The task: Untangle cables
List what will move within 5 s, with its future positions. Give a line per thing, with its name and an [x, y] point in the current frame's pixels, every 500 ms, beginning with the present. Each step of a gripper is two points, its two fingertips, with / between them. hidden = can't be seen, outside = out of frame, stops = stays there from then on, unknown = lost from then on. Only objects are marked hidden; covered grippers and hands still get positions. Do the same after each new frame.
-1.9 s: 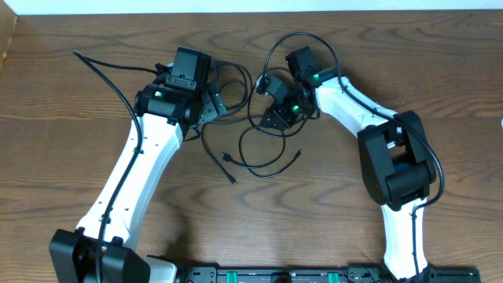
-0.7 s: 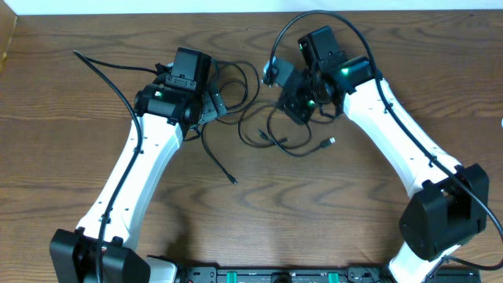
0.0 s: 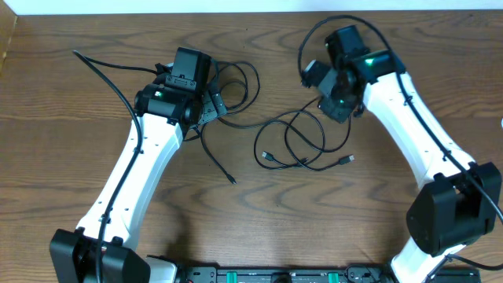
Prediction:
short black USB cable: [316, 139] [316, 139] [316, 139] [316, 139] [317, 136] [318, 112] [317, 92] [320, 89] [324, 87] [331, 88] [326, 86]
long black USB cable: [248, 116] [248, 116] [248, 116] [248, 116] [248, 115] [246, 103] [240, 96] [239, 95] [238, 95] [239, 99] [240, 99]
robot's right gripper: [326, 111]/[334, 100] [294, 114]/[302, 104] [307, 126]/[317, 120] [318, 138]/[328, 132] [315, 133]/[315, 133] [328, 55]/[328, 55] [329, 67]/[329, 67] [335, 33]/[335, 33] [268, 47]/[268, 47] [248, 76]/[255, 70] [282, 62]/[301, 55]

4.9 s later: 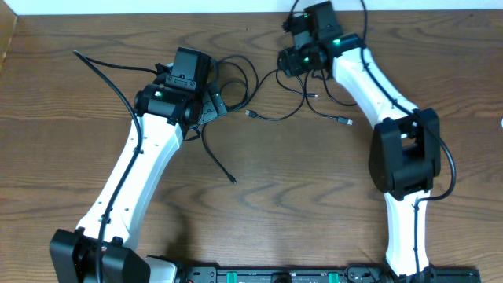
short black USB cable: [326, 86] [326, 86] [326, 86] [326, 86] [329, 87] [331, 88] [330, 87] [329, 87] [353, 84] [393, 80] [433, 76]
robot's right gripper: [279, 63]/[297, 56] [284, 78]/[298, 68] [290, 77]/[290, 77] [278, 36]/[278, 36] [242, 82]/[242, 82] [243, 84]/[262, 66] [294, 58]/[327, 53] [306, 73]/[329, 73] [328, 84]/[328, 84] [416, 80]/[416, 80] [447, 59]/[450, 59]

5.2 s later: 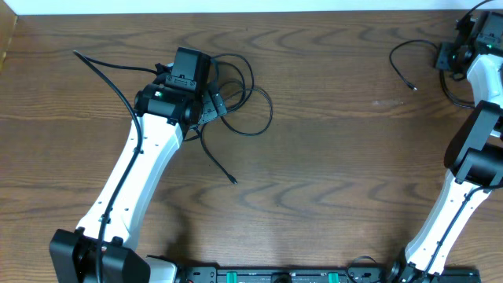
short black USB cable: [450, 75] [451, 75] [451, 75] [451, 75] [451, 75] [451, 75] [451, 75] [451, 75] [454, 75] [462, 75] [465, 75]
robot's right gripper: [438, 54]/[457, 58] [491, 82]/[499, 85] outside outside outside outside [466, 60]/[466, 60] [377, 60]/[377, 60] [414, 63]/[414, 63] [390, 50]/[395, 50] [267, 78]/[294, 70]

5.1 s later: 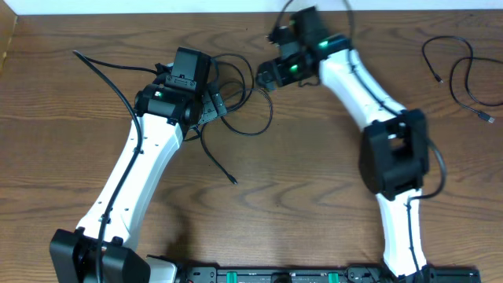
long black USB cable: [233, 104] [229, 105] [234, 107] [290, 110] [368, 102] [380, 107] stops
robot's right gripper: [257, 81]/[284, 71] [234, 93]/[260, 77] [250, 90]/[250, 90] [329, 105]/[329, 105] [411, 110]/[411, 110] [406, 114]/[412, 114] [403, 71]/[444, 75] [411, 4]/[456, 6] [404, 1]/[451, 1] [406, 39]/[457, 36] [399, 93]/[456, 78]

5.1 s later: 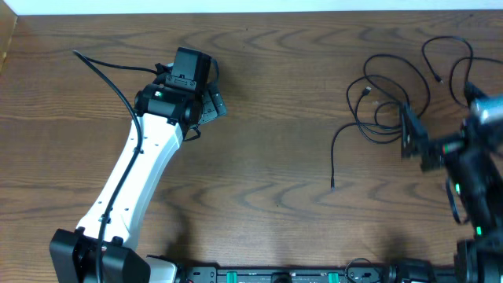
robot's right gripper: [399, 106]/[459, 88] [394, 170]/[457, 144] [394, 214]/[465, 191] [397, 247]/[477, 228] [412, 268]/outside [401, 190]/[468, 174] [395, 160]/[447, 152] [396, 150]/[436, 152] [406, 151]/[440, 163] stops

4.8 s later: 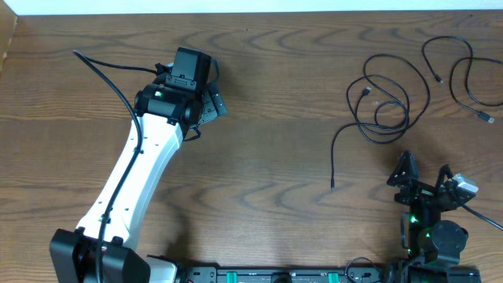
robot's left gripper: [171, 120]/[209, 104] [171, 120]/[209, 104] [171, 120]/[209, 104] [171, 120]/[209, 104] [159, 117]/[202, 100] [151, 123]/[195, 114] [156, 149]/[197, 150] [160, 159]/[200, 161] stops

